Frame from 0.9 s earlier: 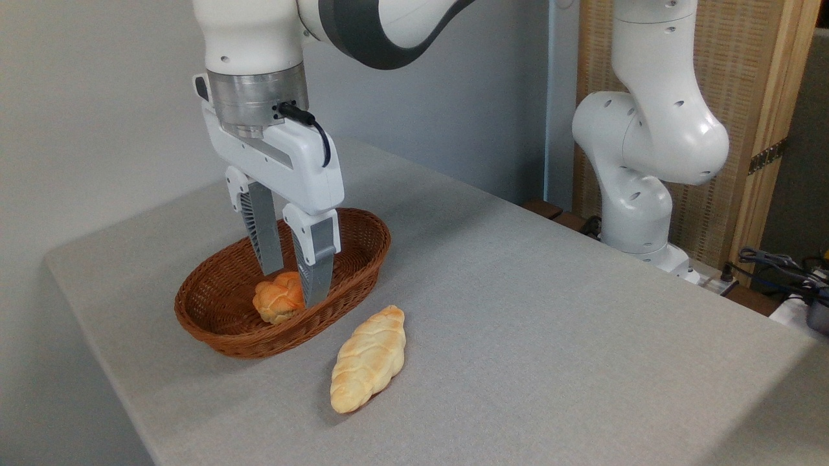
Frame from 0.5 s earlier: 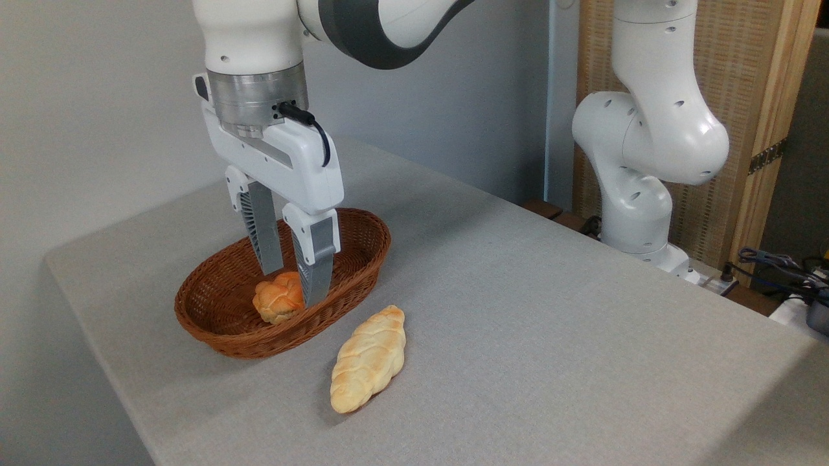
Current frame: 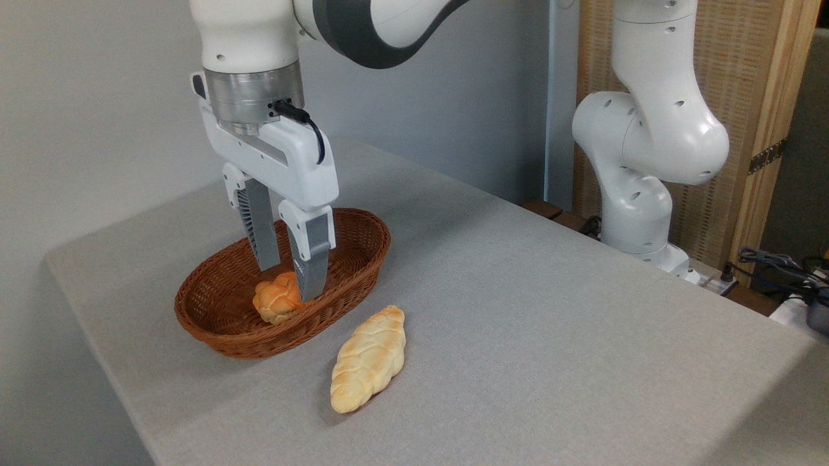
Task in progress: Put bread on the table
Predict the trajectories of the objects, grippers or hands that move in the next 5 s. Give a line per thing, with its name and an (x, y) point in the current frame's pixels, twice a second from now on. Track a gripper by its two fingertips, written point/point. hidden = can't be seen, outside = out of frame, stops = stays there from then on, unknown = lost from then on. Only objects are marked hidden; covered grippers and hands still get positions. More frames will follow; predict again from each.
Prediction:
round knotted bread roll: (284, 298) (284, 298) (284, 298) (284, 298) (282, 296) (280, 293) (276, 281) (317, 313) (387, 362) (402, 383) (401, 394)
robot gripper: (269, 267)/(312, 299) (264, 255)/(299, 285) (267, 271)/(298, 300) (271, 281)/(301, 311) (273, 283)/(299, 309) (276, 289)/(293, 306) (270, 274)/(294, 292) (310, 303)/(341, 325) (377, 349)/(409, 375) (380, 353)/(424, 392) (340, 321)/(383, 359)

